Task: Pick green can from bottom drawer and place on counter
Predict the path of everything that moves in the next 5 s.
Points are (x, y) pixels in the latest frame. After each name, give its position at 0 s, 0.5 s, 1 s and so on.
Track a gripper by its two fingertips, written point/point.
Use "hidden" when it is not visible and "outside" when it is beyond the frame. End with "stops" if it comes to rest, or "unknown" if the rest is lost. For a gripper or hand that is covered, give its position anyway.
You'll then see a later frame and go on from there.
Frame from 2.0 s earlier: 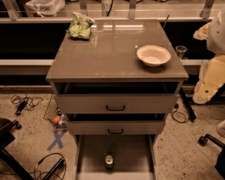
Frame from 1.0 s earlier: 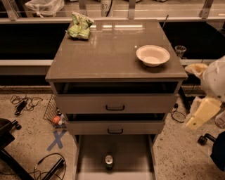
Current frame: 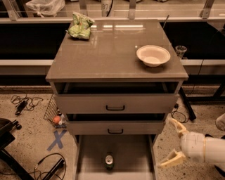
robot gripper with yellow fingers: (169, 119)/(158, 166) (164, 123)/(153, 169) (161, 125)/(150, 169) (156, 131)/(145, 171) (149, 139)/(140, 175) (139, 142)/(132, 176) (129, 143)/(122, 175) (122, 146)/(114, 176) (116, 149)/(109, 174) (110, 153)/(105, 170) (109, 151)/(105, 164)

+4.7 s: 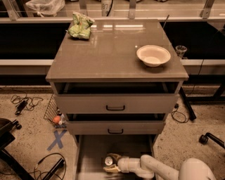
green can: (109, 163) (111, 158) (111, 157) (110, 157) (112, 151) (115, 145) (118, 140) (114, 137) (107, 126) (101, 108) (96, 82)
robot gripper with yellow fingers: (108, 155)/(104, 169) (110, 149)/(106, 162) (110, 148)/(106, 160) (110, 148)/(105, 160) (111, 141)/(106, 154) (114, 134)/(109, 147) (118, 129)/(112, 142) (114, 127)/(108, 139) (107, 115)/(100, 129) (100, 95)/(92, 110) (94, 67)/(85, 82)

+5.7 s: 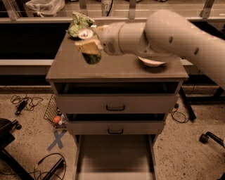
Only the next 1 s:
green can: (89, 46) (95, 45) (100, 44)
robot gripper with yellow fingers: (86, 29)/(76, 45) (92, 31)/(84, 42) (97, 32)/(92, 40)

